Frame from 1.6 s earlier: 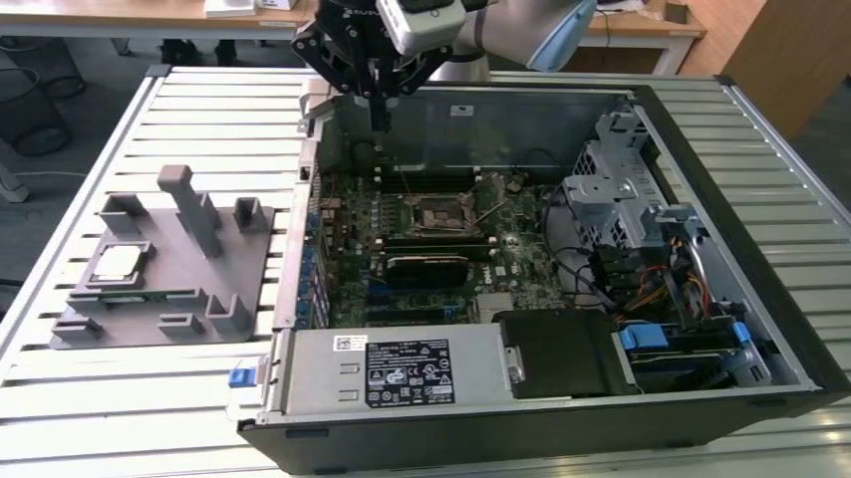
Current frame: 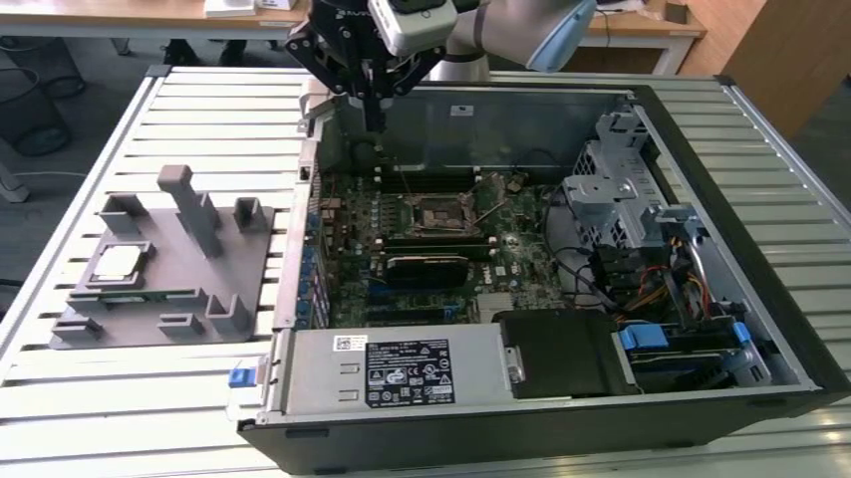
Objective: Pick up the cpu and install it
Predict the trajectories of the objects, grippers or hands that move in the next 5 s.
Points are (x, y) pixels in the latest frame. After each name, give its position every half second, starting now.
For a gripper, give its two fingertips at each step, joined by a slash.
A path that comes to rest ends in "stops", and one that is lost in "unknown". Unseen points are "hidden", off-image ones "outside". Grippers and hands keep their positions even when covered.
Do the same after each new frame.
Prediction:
gripper: (375, 148)/(375, 148) (374, 148)/(373, 148) (372, 148)/(371, 148) (370, 148)/(369, 148) (368, 149)/(368, 149) (367, 149)/(366, 149) (365, 149)/(364, 149) (362, 149)/(361, 149) (359, 150)/(358, 150) (356, 150)/(355, 150) (351, 150)/(351, 150)

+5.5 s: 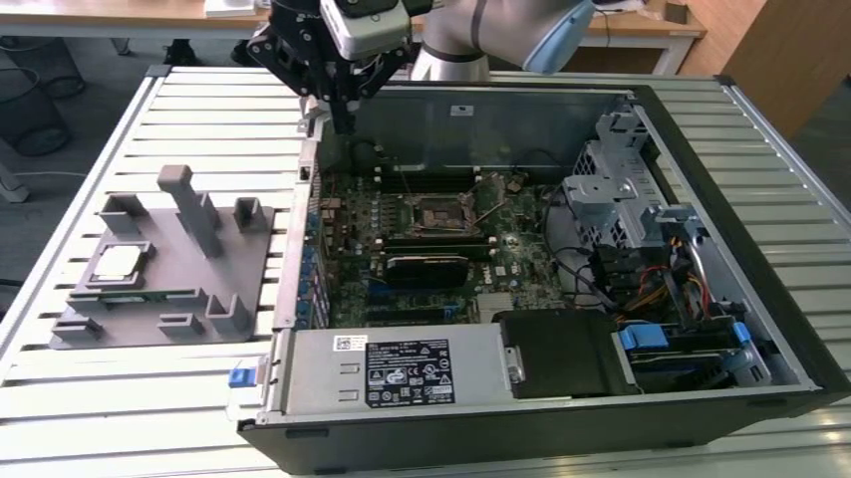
gripper: (346, 151)/(345, 151) (341, 151)/(341, 151) (338, 152)/(337, 152) (334, 152)/(333, 152) (330, 152)/(329, 152) (327, 153)/(326, 153) (324, 153)/(323, 153) (321, 154)/(320, 154) (317, 154)/(317, 154) (313, 154)/(313, 154) (309, 155)/(309, 155)

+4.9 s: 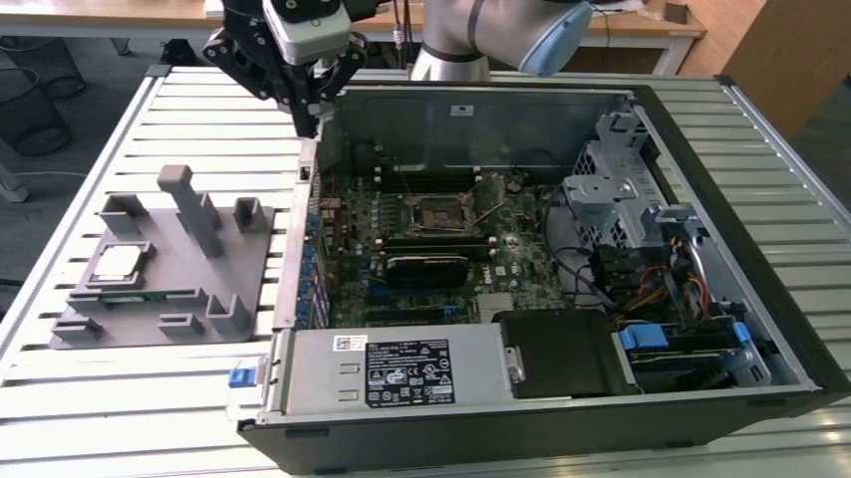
gripper: (310, 155)/(310, 155) (305, 155)/(305, 155) (301, 156)/(300, 156) (296, 156)/(296, 156) (291, 156)/(291, 156) (287, 157)/(286, 157) (282, 157)/(282, 157) (278, 158)/(277, 158) (272, 158)/(272, 158) (268, 159)/(267, 159) (263, 159)/(262, 159)

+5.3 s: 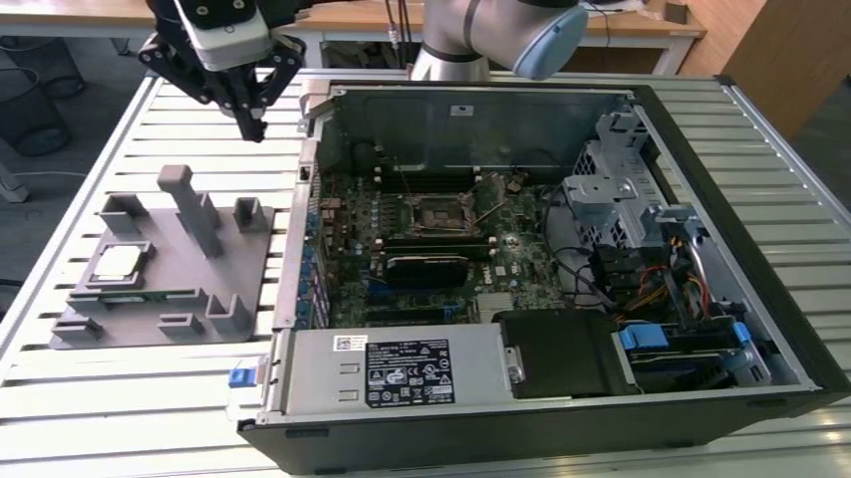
gripper: (260, 160)/(259, 159) (256, 160)/(255, 160) (251, 160)/(251, 160) (247, 161)/(246, 161) (240, 161)/(239, 161) (231, 162)/(230, 162) (223, 162)/(222, 162) (216, 163)/(215, 163) (209, 164)/(208, 164) (202, 165)/(201, 165) (195, 165)/(195, 165)

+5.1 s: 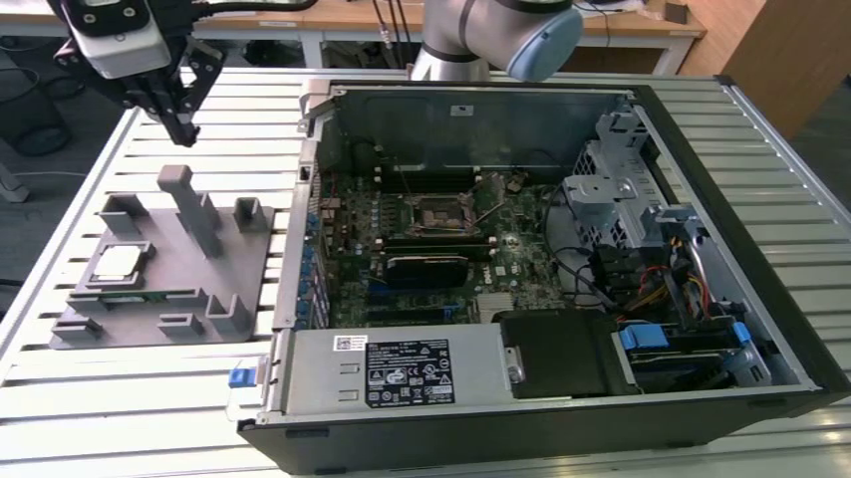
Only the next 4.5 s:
gripper: (194, 165)/(193, 165) (187, 166)/(186, 166) (179, 167)/(178, 167) (170, 168)/(170, 167) (162, 168)/(162, 168) (152, 169)/(151, 169) (144, 170)/(143, 170) (131, 171)/(130, 171) (114, 172)/(113, 172) (97, 174)/(96, 174)

